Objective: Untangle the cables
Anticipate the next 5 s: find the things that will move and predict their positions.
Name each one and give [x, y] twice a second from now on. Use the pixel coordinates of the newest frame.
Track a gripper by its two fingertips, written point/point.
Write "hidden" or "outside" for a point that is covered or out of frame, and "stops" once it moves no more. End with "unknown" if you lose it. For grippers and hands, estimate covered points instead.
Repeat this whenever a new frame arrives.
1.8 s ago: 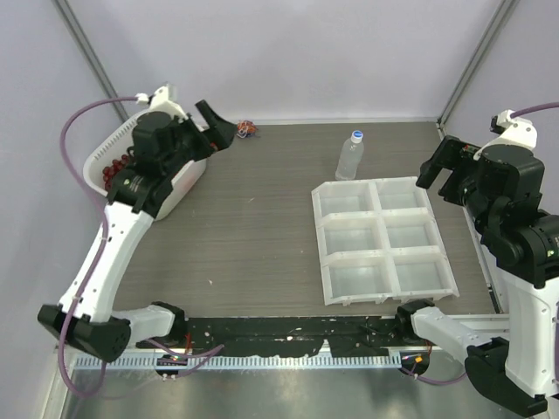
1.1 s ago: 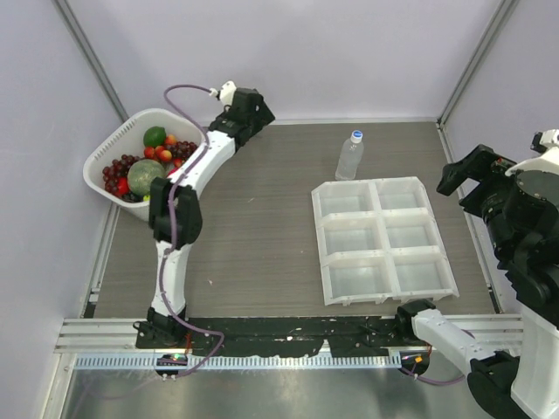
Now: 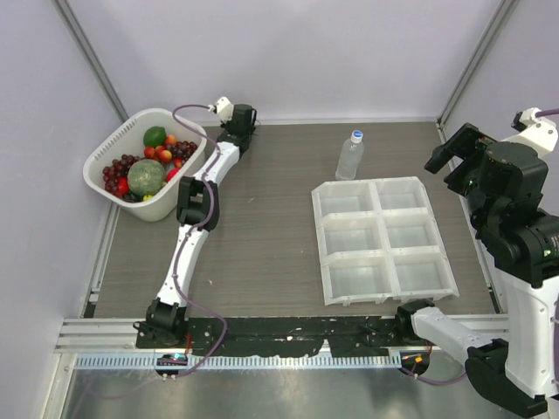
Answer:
multicoloured cable tangle: hidden [266, 154] [260, 206] [263, 246] [264, 251] [264, 251] [264, 251] [265, 246] [267, 248] stops
blue cable: hidden [266, 154] [260, 206] [262, 245] [263, 251] [263, 251] [263, 251] [261, 225] [252, 191] [248, 170] [248, 148]
purple cable: hidden [271, 155] [264, 207] [266, 250] [267, 258] stops
orange cable: hidden [265, 154] [260, 206] [263, 244] [264, 250] [264, 250] [264, 250] [265, 243] [266, 247] stops
robot's left gripper: [243, 129]/[246, 126] [253, 143]/[254, 142] [254, 213]/[256, 212] [235, 235]/[251, 228] [249, 242]/[257, 237] [258, 238]/[267, 235] [260, 240]/[260, 240] [256, 191]/[256, 191] [228, 113]/[228, 113] [230, 117]/[230, 117] [230, 85]/[230, 85]
robot's right gripper: [436, 148]/[475, 169] [403, 150]/[441, 162] [329, 205]/[347, 208] [275, 234]/[290, 233] [272, 245]/[278, 244] [268, 249]/[275, 249] [266, 249]/[274, 249] [275, 254]/[276, 254] [284, 254]/[289, 253] [269, 225]/[285, 214] [260, 232]/[273, 221]

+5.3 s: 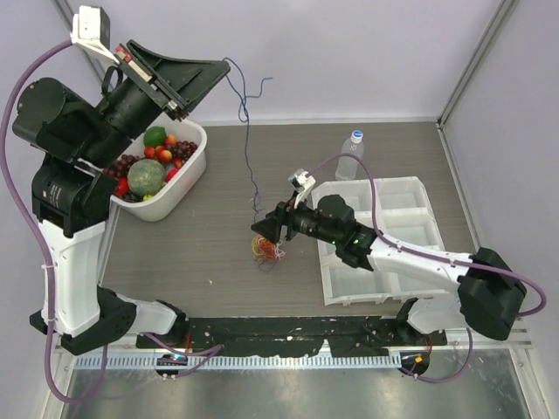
blue cable: [248, 134] [227, 124] [206, 113] [221, 145] [238, 174] [256, 202] [303, 200] [349, 240] [361, 267] [361, 283] [361, 283]
purple cable: [267, 259] [274, 264] [281, 268] [277, 275] [274, 279] [270, 284] stops
robot's left gripper: [228, 63]/[228, 63] [224, 34]/[224, 34] [168, 35]/[168, 35] [240, 120]/[240, 120] [252, 164]/[252, 164] [257, 170]/[257, 170] [242, 178]/[258, 162] [245, 193]/[264, 174] [260, 201]/[276, 183] [266, 212]/[284, 197] [260, 231]/[278, 218]
robot's right gripper: [253, 226]/[266, 216] [261, 220]/[262, 220] [289, 262]/[296, 258] [286, 217]/[306, 208] [255, 179]/[274, 172] [259, 185]/[261, 184] [295, 182]/[295, 182] [362, 224]/[362, 224] [370, 264]/[370, 264] [368, 270]/[369, 270] [358, 276]/[359, 276]

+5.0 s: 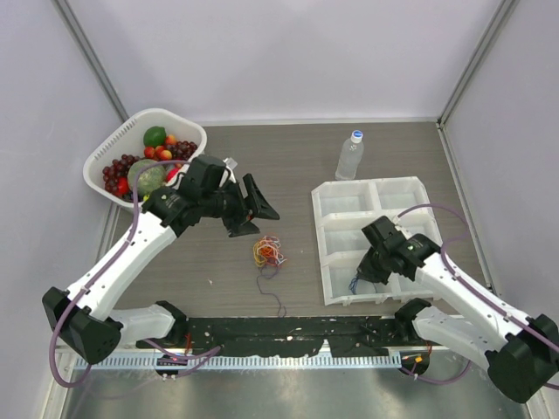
multicoloured cable tangle: [269, 252] [269, 252] [269, 252] [269, 252] [269, 252] [267, 253] [269, 258] [277, 261] [285, 263] [293, 265] [293, 265]
purple cable: [270, 285] [270, 285] [270, 285] [270, 285] [276, 288] [277, 285] [279, 275] [271, 216] [262, 157] [272, 175] [284, 207]
orange cable: [268, 251] [268, 251] [268, 251] [268, 251] [268, 251] [267, 252] [269, 257] [277, 260] [284, 263] [289, 264] [289, 264]
robot's left gripper: [260, 230]/[278, 217] [249, 253]/[268, 244] [249, 271]/[262, 267] [255, 273]/[271, 272] [266, 279]/[274, 279] [271, 279]/[271, 279] [275, 261]/[275, 261] [271, 187]/[271, 187] [248, 135]/[248, 135] [262, 156]/[262, 156] [288, 200]/[288, 200]
robot's right gripper: [359, 276]/[360, 276] [348, 267]/[362, 275] [315, 237]/[328, 241] [293, 236]/[305, 239] [296, 239]/[307, 242] [288, 250]/[300, 252] [269, 251]/[281, 253] [263, 259]/[273, 261] [272, 234]/[287, 235] [292, 216]/[310, 212] [281, 212]/[290, 207]

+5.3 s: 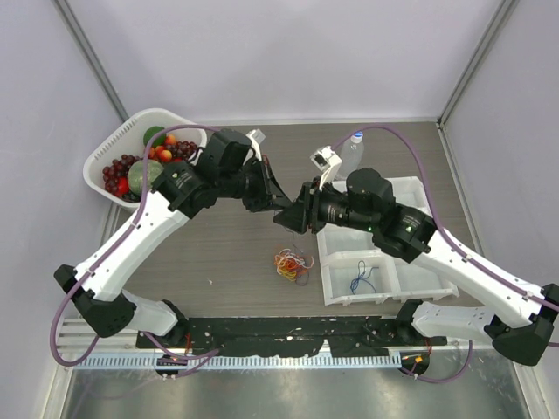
purple cable: [292, 228] [298, 223] [336, 241] [345, 241] [353, 240] [354, 238] [356, 239] stops
robot's left gripper: [292, 205]/[292, 205] [293, 204]/[293, 204] [250, 201]/[271, 188] [254, 215]/[274, 201] [253, 221]/[273, 208] [255, 223]/[274, 210] [255, 222]/[275, 210] [261, 223]/[281, 211] [264, 235]/[282, 228] [280, 256]/[293, 256] [271, 256]/[286, 258]
robot's right gripper: [275, 219]/[281, 215] [279, 219]/[280, 219] [318, 209]/[319, 209] [346, 216]/[347, 217] [352, 220]/[353, 221] [355, 208]/[355, 208] [350, 201]/[350, 201] [355, 223]/[358, 225] [349, 227]/[365, 236] [358, 230]/[375, 237] [346, 233]/[361, 240]

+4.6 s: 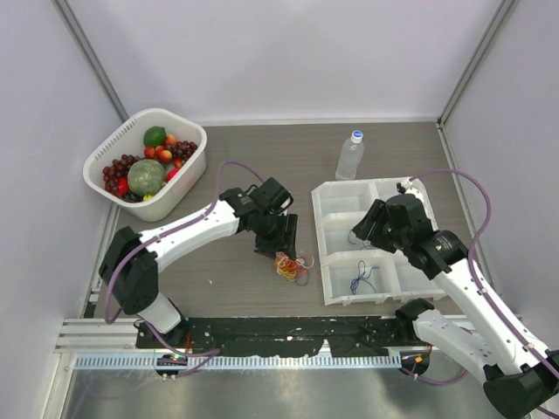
multicoloured cable tangle: [293, 265] [293, 265] [293, 265] [286, 265] [266, 256] [264, 239] [262, 192] [268, 191] [261, 195] [274, 251] [274, 251]
orange cable: [289, 264] [289, 264] [289, 264] [283, 262] [267, 251] [265, 230] [257, 178] [265, 182] [260, 181] [249, 143] [260, 161]
robot's left gripper: [277, 258]/[295, 258] [273, 259]/[288, 261] [278, 265]/[286, 266] [277, 260]/[277, 260] [272, 241]/[272, 241] [276, 201]/[276, 201] [254, 159]/[254, 159] [261, 170]/[261, 170] [265, 168]/[265, 168] [249, 130]/[249, 130] [253, 145]/[253, 145]
robot's right gripper: [355, 230]/[371, 237] [343, 232]/[358, 238] [335, 233]/[348, 240] [307, 244]/[319, 247] [267, 247]/[279, 248] [254, 251]/[265, 252] [278, 237]/[292, 238] [267, 200]/[284, 192] [255, 182]/[271, 175] [270, 251]/[286, 245] [277, 225]/[297, 218]

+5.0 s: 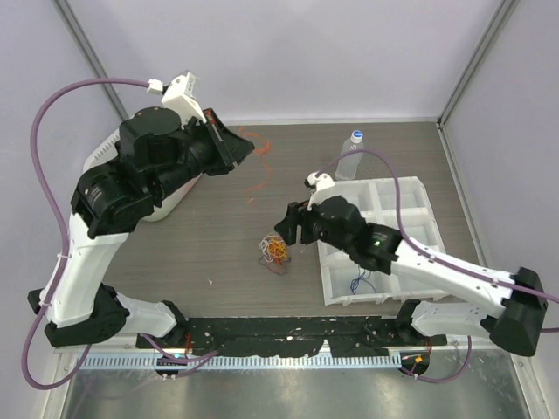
orange cable: [259, 160] [295, 206] [304, 208] [322, 213] [349, 201] [345, 203] [336, 199] [333, 201] stops
robot's left gripper: [253, 144]/[253, 144] [289, 194]/[289, 194] [301, 202]/[301, 202] [281, 195]/[305, 194] [266, 207]/[291, 205] [262, 215]/[287, 213] [267, 217]/[292, 214] [268, 226]/[292, 222] [269, 231]/[293, 228] [269, 239]/[289, 237] [262, 245]/[272, 246]
robot's right gripper: [277, 226]/[296, 219] [285, 207]/[302, 190] [295, 212]/[300, 206] [319, 207]/[320, 207] [348, 183]/[349, 184] [339, 189]/[340, 189] [320, 191]/[320, 191] [339, 200]/[340, 200] [342, 205]/[350, 208] [344, 195]/[354, 198] [312, 247]/[319, 247]

